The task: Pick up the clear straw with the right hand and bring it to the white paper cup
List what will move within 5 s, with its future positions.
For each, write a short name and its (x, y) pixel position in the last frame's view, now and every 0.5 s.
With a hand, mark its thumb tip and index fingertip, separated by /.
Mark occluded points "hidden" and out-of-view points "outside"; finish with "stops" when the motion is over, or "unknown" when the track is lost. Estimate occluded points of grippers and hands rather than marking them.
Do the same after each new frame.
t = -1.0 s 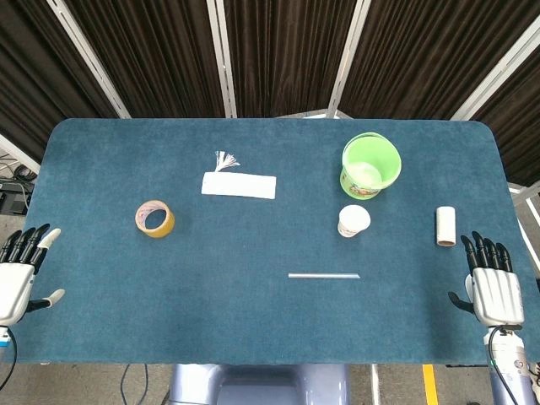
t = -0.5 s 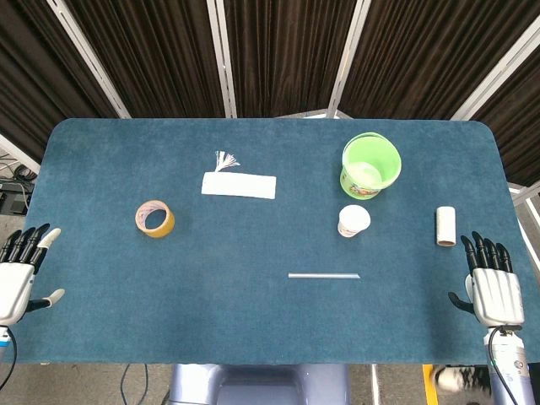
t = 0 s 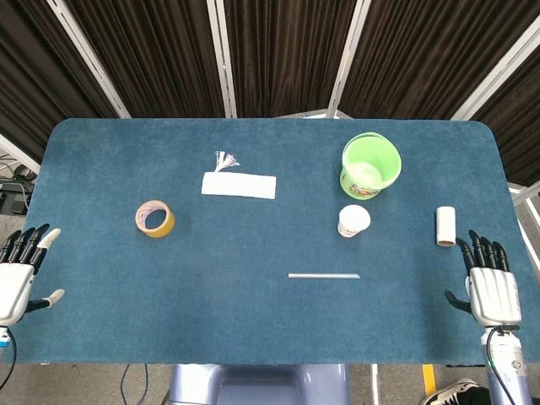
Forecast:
right robot hand: (446, 292)/(457, 239) (406, 290)/(409, 264) (372, 287)/(372, 272) (361, 283)/(361, 271) (348, 286)/(347, 277) (336, 282)/(335, 276) (329, 281)/(326, 275) (327, 280)/(324, 274) (324, 279)/(320, 270) (321, 278)/(317, 264) (321, 281)/(319, 270)

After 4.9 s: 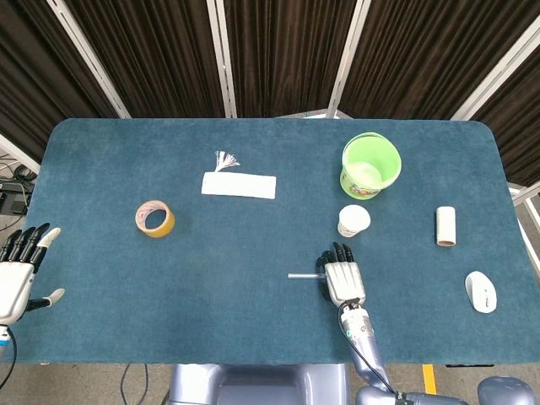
clear straw: (324, 276) (324, 278) (318, 279) (315, 258) (343, 202) (355, 188) (359, 188) (363, 193) (359, 201) (353, 202) (350, 202)
right robot hand: (321, 281)/(318, 269) (321, 283)/(321, 275) (316, 284)/(314, 276) (309, 262)/(310, 254) (343, 208)/(346, 199) (354, 193)/(358, 184) (357, 192)/(360, 185) (361, 199)/(365, 192) (359, 202)/(364, 194) (357, 202)/(363, 192) (358, 209)/(367, 189)

